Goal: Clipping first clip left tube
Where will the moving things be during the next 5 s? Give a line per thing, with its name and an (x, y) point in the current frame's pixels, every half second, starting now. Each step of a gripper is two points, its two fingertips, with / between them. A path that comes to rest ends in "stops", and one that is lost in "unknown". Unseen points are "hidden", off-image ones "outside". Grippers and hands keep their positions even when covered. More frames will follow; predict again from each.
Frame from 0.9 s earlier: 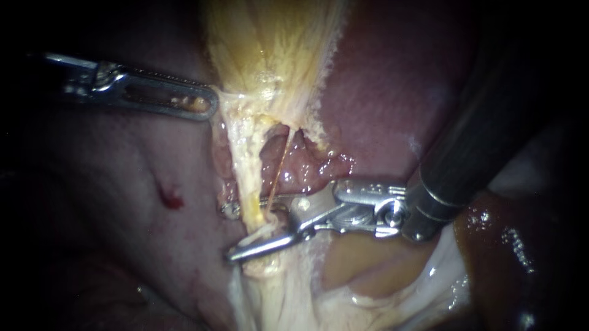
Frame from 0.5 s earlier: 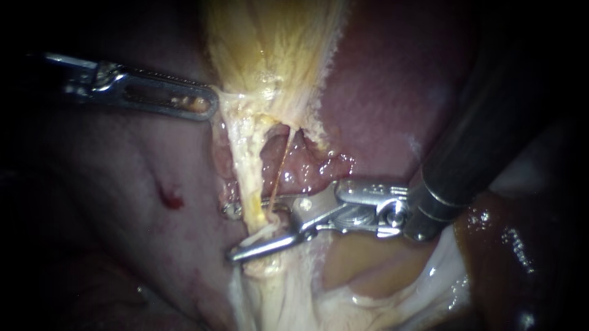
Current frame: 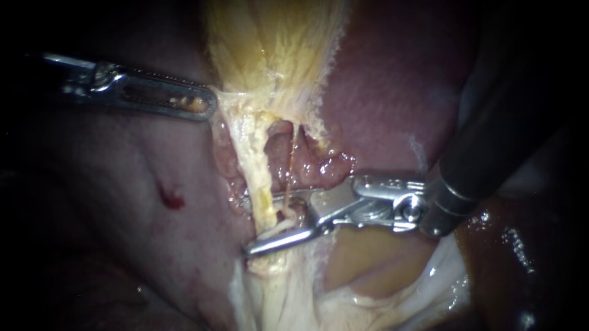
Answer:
white surgical clip: (269, 219) (301, 201) (321, 197) (330, 198) (327, 205) (323, 208) (317, 204) (310, 199) (299, 201) (283, 210) (267, 219)
right gripper: (240, 200)/(247, 251) (273, 187)/(277, 234) (293, 183)/(300, 230) (304, 185)/(311, 231) (300, 191)/(306, 238) (296, 194)/(301, 242) (289, 189)/(294, 237) (282, 184)/(287, 231) (272, 185)/(276, 233) (257, 194)/(259, 243) (241, 203)/(242, 252)

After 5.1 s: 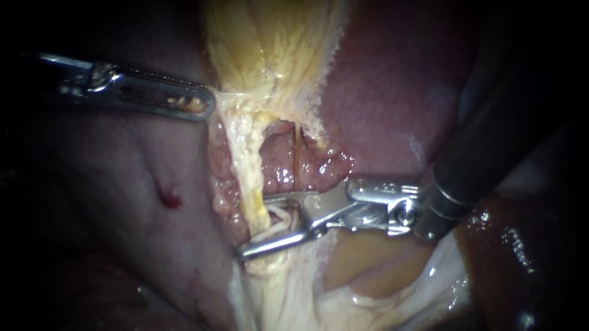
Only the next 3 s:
white surgical clip: (265, 220) (254, 227) (251, 240) (246, 249) (242, 256) stops
thick pale yellow duct: (251, 184) (249, 184) (248, 188) (244, 193) stops
thin reddish artery: (297, 172) (299, 173) (297, 177) (295, 182) stops
right gripper: (239, 204)/(239, 254) (225, 211)/(228, 259) (219, 223)/(225, 274) (213, 232)/(220, 285) (208, 238)/(217, 292) stops

